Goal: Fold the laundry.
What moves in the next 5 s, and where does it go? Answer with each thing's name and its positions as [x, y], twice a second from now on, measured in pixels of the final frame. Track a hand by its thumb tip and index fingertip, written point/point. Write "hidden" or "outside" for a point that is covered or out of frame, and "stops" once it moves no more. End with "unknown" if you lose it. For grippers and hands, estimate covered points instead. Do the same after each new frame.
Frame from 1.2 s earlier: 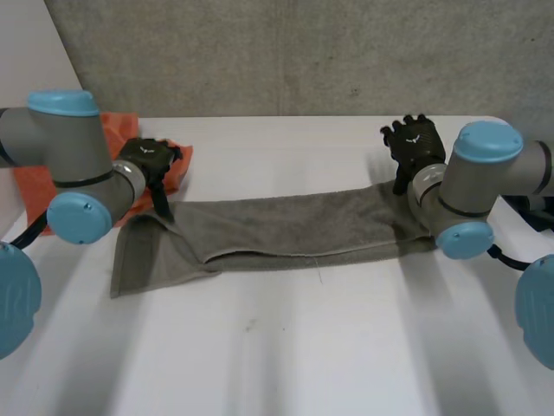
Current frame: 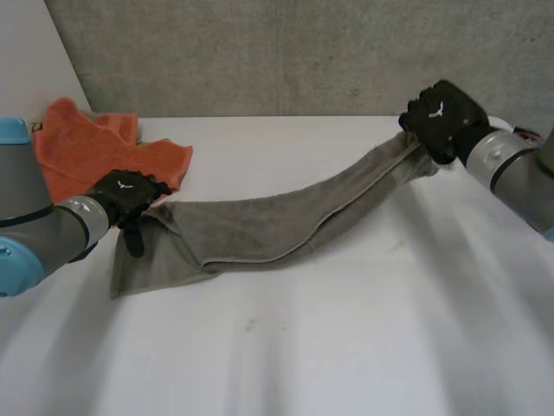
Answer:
grey towel: [267, 222] [276, 204] [277, 170] [259, 39] [265, 137] [273, 215] [284, 214] [283, 216] [283, 221] [276, 212] [286, 125]
left black-gloved robot hand: [137, 254]/[169, 191] [171, 247]/[196, 194] [196, 228]/[209, 202] outside outside [149, 256]/[173, 202] [165, 275]/[185, 236] [190, 241]/[206, 205] [174, 218]/[188, 197] [121, 208]/[144, 189] [117, 71]/[133, 55]
right black-gloved robot hand: [430, 153]/[405, 127] [413, 67]/[396, 43] [411, 42]/[400, 20] outside outside [393, 216]/[374, 192] [391, 170]/[379, 153] [408, 193]/[397, 177] [430, 207]/[417, 191] [448, 203]/[423, 182] [449, 73]/[438, 55]

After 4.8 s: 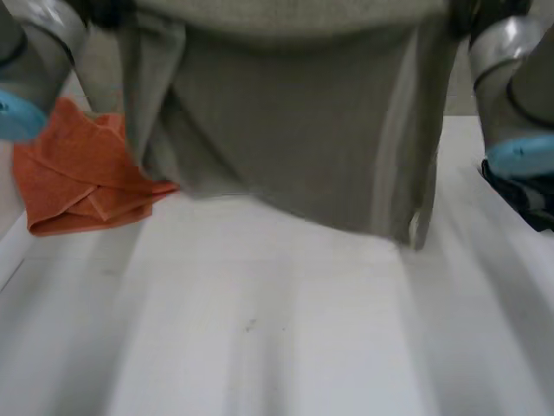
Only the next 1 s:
grey towel: [294, 117] [273, 138] [268, 199]
left black-gloved robot hand: [111, 22]/[128, 9] [126, 145]/[139, 126] [141, 261]/[174, 208]
right black-gloved robot hand: [461, 28]/[450, 11] [432, 140]/[421, 121] [419, 223]/[400, 188]

